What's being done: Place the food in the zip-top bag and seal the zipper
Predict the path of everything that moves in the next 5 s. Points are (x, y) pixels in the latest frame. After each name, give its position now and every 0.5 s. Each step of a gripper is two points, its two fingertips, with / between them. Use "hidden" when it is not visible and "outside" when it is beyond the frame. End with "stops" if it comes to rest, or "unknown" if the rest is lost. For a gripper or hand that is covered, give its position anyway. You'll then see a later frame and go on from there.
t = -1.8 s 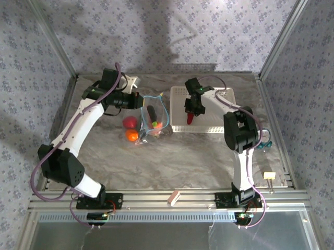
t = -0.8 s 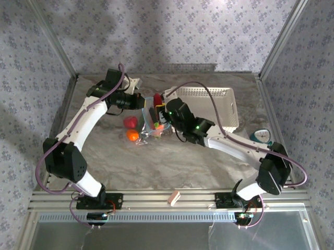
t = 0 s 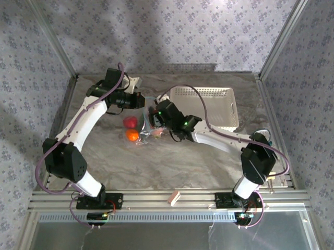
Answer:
clear zip-top bag with blue zipper: (148, 120) (148, 120) (146, 119) (142, 121) (138, 119) (137, 119) (133, 119) (139, 111) (150, 108) stops
dark red toy sweet potato: (153, 116) (158, 119) (152, 117) (149, 121) (144, 117) (144, 117) (142, 119) (153, 117) (162, 115) stops
red toy apple: (130, 122) (130, 122) (128, 123) (128, 122) (127, 122) (126, 122) (127, 123) (137, 119) hidden hidden hidden
small toy orange: (132, 135) (132, 135) (129, 134) (127, 134) (126, 134) (124, 133) (123, 132) (139, 129) (147, 129) stops
orange toy carrot: (157, 130) (157, 130) (151, 129) (148, 132) (146, 130) (145, 131) (141, 132) (150, 124) (160, 121) stops
dark purple toy eggplant: (153, 117) (152, 117) (148, 117) (144, 118) (140, 118) (139, 119) (139, 120) (147, 118) (157, 118) stops
green toy cucumber: (140, 123) (140, 123) (139, 128) (138, 130) (136, 131) (134, 131) hidden hidden hidden hidden hidden
robot's left gripper: (144, 104)/(145, 104) (144, 103)/(144, 103) (143, 101)/(143, 102) (135, 101)/(135, 102) (131, 100)/(131, 100) (131, 101)/(131, 101) (129, 99)/(129, 99) (127, 92)/(129, 93) (120, 97)/(123, 97) (124, 108)/(131, 111) (124, 109)/(132, 112)
robot's right gripper: (152, 116)/(162, 113) (170, 93)/(174, 92) (171, 97)/(175, 95) (161, 102)/(163, 97) (155, 100)/(157, 95) (146, 102)/(147, 99) (147, 104)/(147, 103) (152, 86)/(152, 86) (164, 84)/(164, 84) (165, 84)/(165, 84) (164, 81)/(164, 81)

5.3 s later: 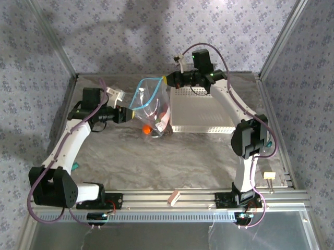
clear zip-top bag with blue zipper: (151, 107) (148, 103) (144, 99) (142, 104) (141, 107) (141, 106) (141, 106) (141, 106) (140, 107) (140, 110) (140, 113)
dark red toy sweet potato: (163, 115) (162, 114) (161, 113) (158, 119) (156, 122) (156, 122) (156, 122) (156, 123) (157, 125) (158, 125) (160, 125)
red toy apple: hidden hidden (146, 107) (149, 110) (151, 112) (151, 112) (151, 111) (151, 112) (150, 117) stops
small toy orange: (147, 129) (142, 119) (137, 108) (142, 112) (145, 114) (145, 114) (145, 114) (145, 114) hidden hidden (158, 115)
orange toy carrot: (162, 119) (156, 117) (150, 116) (149, 121) (148, 125) (148, 125) (148, 125) (148, 125) (148, 128) (151, 129) (153, 130)
dark purple toy eggplant: (158, 118) hidden hidden hidden (141, 115) (140, 115) (140, 115) (140, 115) hidden hidden (145, 121)
green toy cucumber: hidden hidden (148, 119) (148, 125) (148, 128) (147, 128) (147, 128) (147, 128) hidden hidden hidden
robot's left gripper: (128, 112)/(134, 113) (127, 105)/(127, 105) (111, 93)/(112, 93) (108, 100)/(109, 100) (109, 95)/(110, 95) (110, 94)/(111, 94) (111, 93)/(111, 93) (110, 93)/(110, 93) (97, 92)/(101, 92) (126, 72)/(134, 74) (149, 85)/(154, 90)
robot's right gripper: (164, 81)/(164, 81) (163, 83)/(163, 83) (167, 85)/(167, 85) (167, 93)/(169, 92) (165, 101)/(168, 96) (159, 103)/(163, 96) (156, 99)/(159, 94) (155, 98)/(155, 97) (155, 95)/(155, 95) (155, 98)/(155, 98) (154, 98)/(154, 98)

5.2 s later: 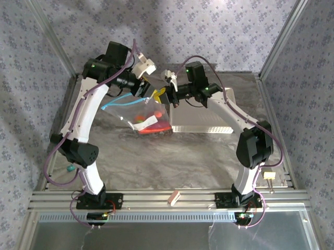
clear zip-top bag with blue zipper: (140, 114) (140, 114) (140, 114) (140, 115) (140, 115) (140, 114) (140, 113) (141, 112) (142, 110) (142, 108) (143, 107)
robot's left gripper: (149, 86)/(154, 91) (152, 87)/(156, 93) (153, 89)/(157, 94) (156, 91)/(157, 93) (157, 94)/(157, 94) (155, 93)/(155, 93) (151, 94)/(151, 94) (147, 92)/(147, 92) (139, 91)/(140, 91) (130, 91)/(130, 91) (121, 91)/(122, 91)
robot's right gripper: (154, 98)/(154, 98) (154, 98)/(154, 98) (154, 99)/(154, 98) (154, 99)/(154, 98) (154, 99)/(154, 98) (154, 97)/(154, 97) (156, 96)/(156, 96) (158, 95)/(158, 94) (158, 94)/(158, 93) (159, 92)/(159, 92) (162, 91)/(162, 91)

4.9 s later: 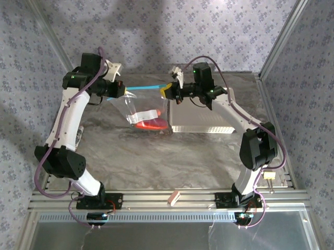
clear zip-top bag with blue zipper: (142, 107) (143, 106) (143, 107) (138, 111) (139, 115) (143, 112) stops
dark red toy sweet potato: (158, 122) (158, 122) (158, 123) (152, 129) (153, 132) (158, 121) (160, 118) stops
red toy apple: (150, 115) (150, 114) (150, 115) (145, 119) hidden hidden hidden (145, 122) stops
small toy orange: (157, 113) (157, 113) (157, 114) (152, 119) (152, 124) (134, 128) (130, 127) (130, 127) (130, 127) (130, 128) (130, 129)
orange toy carrot: (150, 126) (150, 126) (150, 126) (143, 133) (145, 138) (146, 130) (147, 126) (148, 125) stops
robot's left gripper: (123, 91)/(123, 91) (117, 92)/(117, 92) (112, 93)/(112, 93) (108, 98)/(108, 98) (107, 98)/(107, 98) (118, 89)/(119, 89) (120, 92)/(123, 91) (119, 76)/(123, 76) (137, 87)/(138, 87) (146, 109)/(147, 109) (144, 104)/(145, 104)
robot's right gripper: (161, 91)/(161, 91) (163, 90)/(163, 90) (164, 90)/(164, 89) (158, 96)/(158, 96) (157, 94)/(157, 94) (160, 85)/(161, 85) (160, 87)/(165, 86) (162, 80)/(168, 79) (199, 77)/(209, 78) (236, 94)/(248, 99) (230, 104)/(240, 109)

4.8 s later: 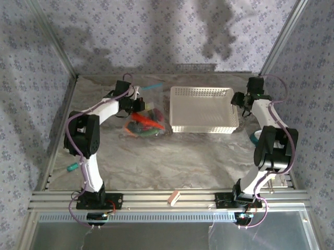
clear zip-top bag with blue zipper: (144, 111) (145, 111) (139, 113) (136, 115) (135, 115) (133, 115) (132, 114) (132, 114) (131, 114) (130, 114) (128, 115)
white perforated plastic basket: (204, 110) (204, 110) (192, 109) (186, 108) (185, 108) (185, 108) (185, 108) (185, 108) (184, 107) (182, 106) (175, 106)
dark red toy sweet potato: (159, 115) (160, 118) (154, 117) (151, 117) (150, 116) (150, 116) (149, 116) (149, 115) (149, 115) (148, 115) (144, 118)
red toy apple: (147, 126) (146, 122) (141, 122) (139, 122) (138, 122) (138, 122) (137, 122) (137, 122) (136, 122) (136, 122) (133, 122)
small toy orange: (129, 131) (130, 128) (126, 129) (123, 130) (122, 129) (122, 129) (122, 130) (123, 131) (123, 131) (122, 131) (121, 132)
orange toy carrot: (147, 121) (148, 125) (143, 126) (140, 127) (139, 127) (139, 127) (139, 127) (139, 128) (138, 129) stops
dark purple toy eggplant: (152, 115) (154, 118) (150, 118) (146, 119) (146, 119) (145, 119) (145, 119) (145, 119) (145, 119) (144, 119) (140, 120)
green toy cucumber: (148, 133) (152, 136) (148, 137) (145, 137) (145, 137) (145, 137) (145, 137) (146, 137) (146, 137) (145, 137) (142, 136)
robot's left gripper: (145, 107)/(145, 107) (139, 93)/(141, 93) (116, 98)/(118, 97) (108, 101)/(111, 101) (99, 104)/(103, 102) (90, 118)/(108, 114) (97, 119)/(114, 118) stops
robot's right gripper: (236, 101)/(247, 105) (225, 103)/(234, 108) (213, 98)/(222, 102) (206, 100)/(215, 104) (222, 85)/(233, 88) (227, 101)/(241, 104) (228, 114)/(244, 117) (230, 120)/(245, 122) (226, 115)/(244, 117) (219, 109)/(235, 110) (217, 106)/(231, 100)

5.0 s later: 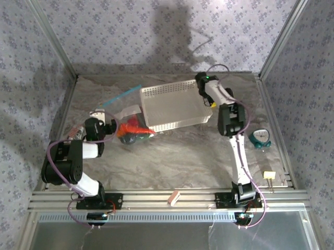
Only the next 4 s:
clear zip-top bag with blue zipper: (128, 115) (129, 116) (129, 116) (132, 121) stops
white perforated plastic basket: (175, 106) (199, 84) (174, 83) (155, 92) stops
robot's right gripper: (217, 105)/(231, 100) (229, 101)/(233, 89) (233, 108)/(249, 104) (229, 96)/(247, 100) (256, 97)/(275, 109) (229, 115)/(248, 119) (223, 119)/(241, 120) stops

